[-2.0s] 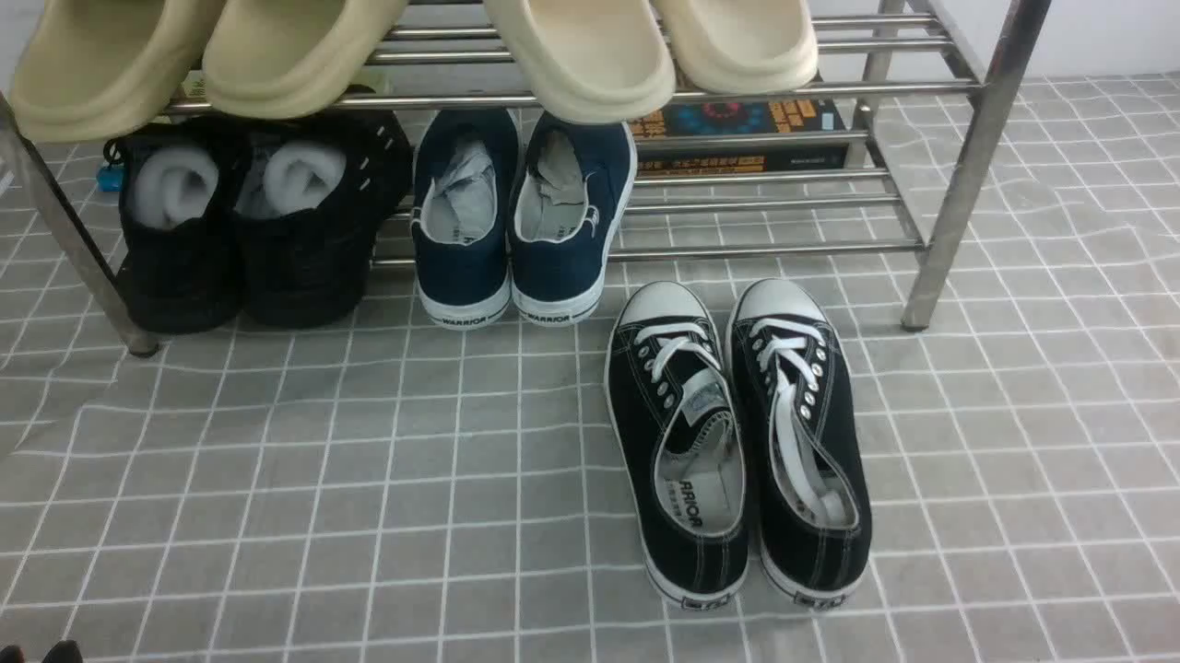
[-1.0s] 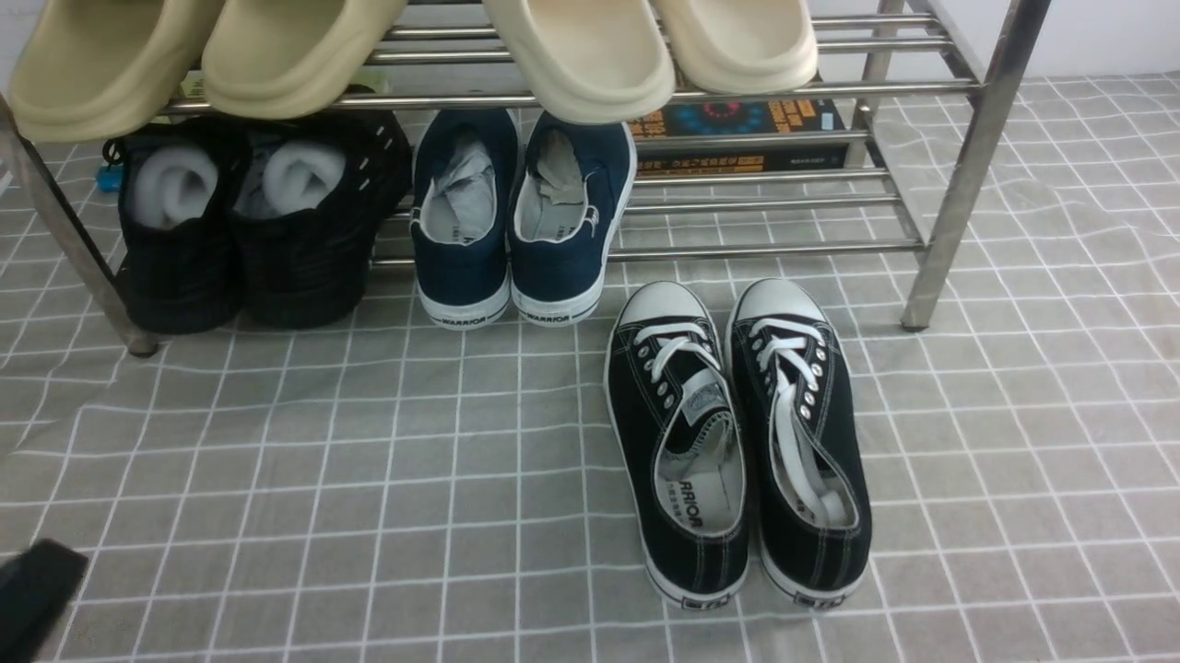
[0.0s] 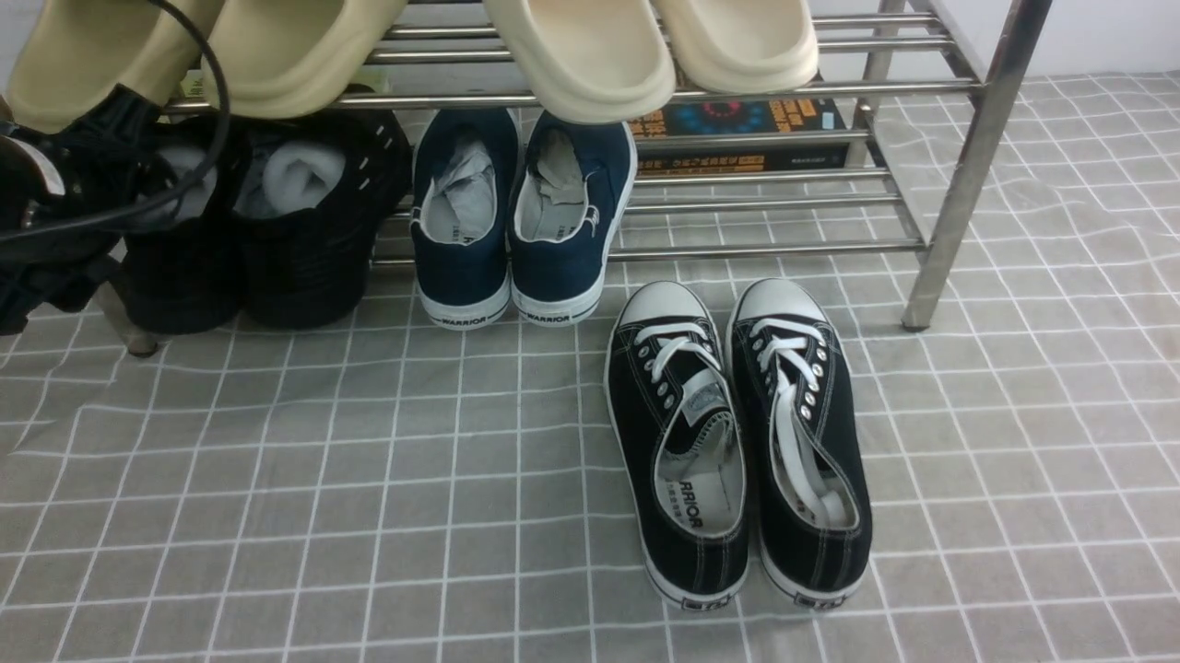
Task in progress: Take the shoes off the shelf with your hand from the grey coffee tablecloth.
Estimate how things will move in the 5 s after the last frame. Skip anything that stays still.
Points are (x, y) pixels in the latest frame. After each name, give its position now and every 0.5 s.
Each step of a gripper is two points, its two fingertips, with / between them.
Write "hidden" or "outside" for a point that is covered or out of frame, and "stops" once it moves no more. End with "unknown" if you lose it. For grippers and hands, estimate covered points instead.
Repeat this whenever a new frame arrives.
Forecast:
black knit sneaker: (184, 219) (184, 222) (174, 243) (154, 282) (148, 413) (147, 495) stops
robot's left gripper: (107, 252)/(151, 184) (155, 302)/(192, 246) (168, 309)/(181, 292) (101, 355)/(119, 338) (73, 529)/(93, 508) (89, 616)/(109, 594) (66, 588)/(108, 547) (129, 277)/(173, 216) (193, 245)/(230, 188) (221, 231)/(254, 175) (251, 260)/(283, 210)

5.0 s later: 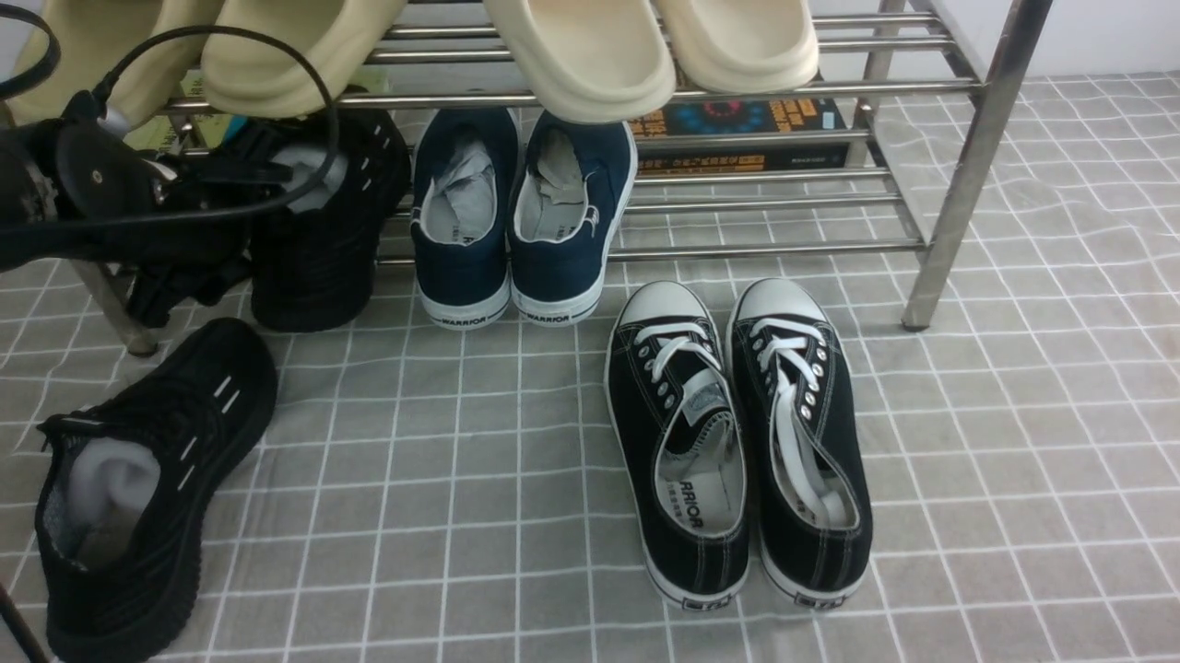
black knit sneaker: (317, 214) (321, 218) (320, 240) (308, 310) (322, 389) (325, 437) (323, 477) (323, 494) stops
robot's left gripper: (251, 260)/(283, 210) (265, 245)/(266, 243) (252, 269)/(255, 267) (206, 320)/(209, 317) (265, 442)/(269, 439) (241, 532)/(245, 529) (204, 527)/(251, 497) (34, 462)/(36, 462) (25, 519)/(26, 519) (83, 583)/(87, 583) (2, 646)/(9, 644)

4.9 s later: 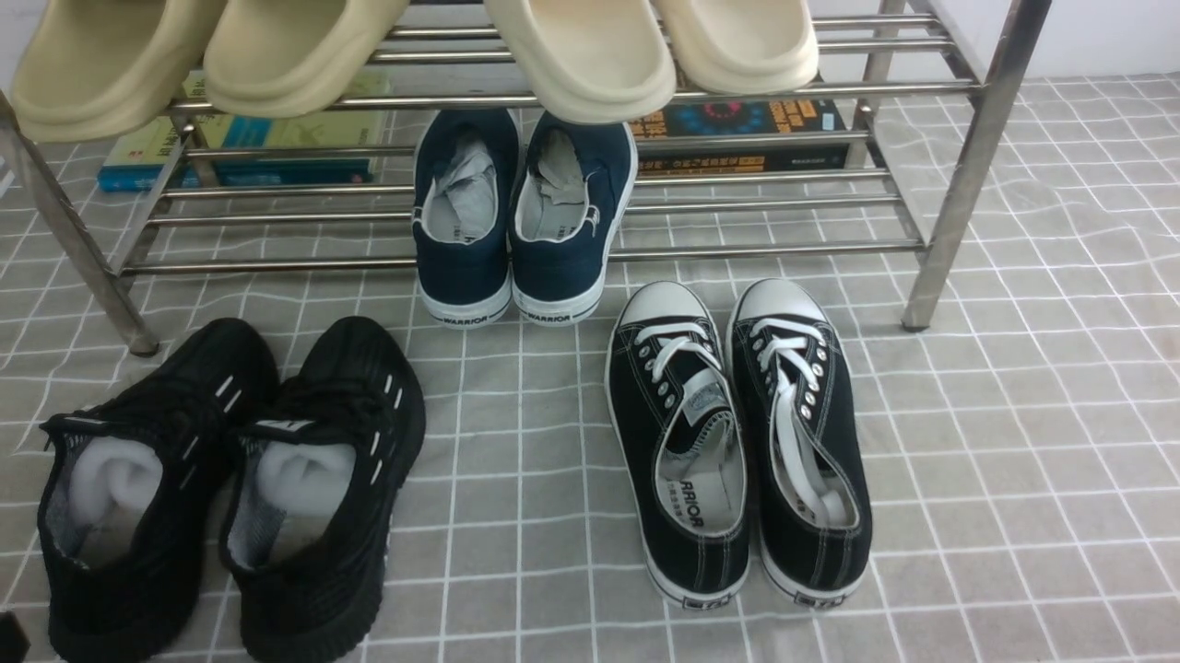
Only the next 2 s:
robot's left gripper: outside/(6, 633) outside stops

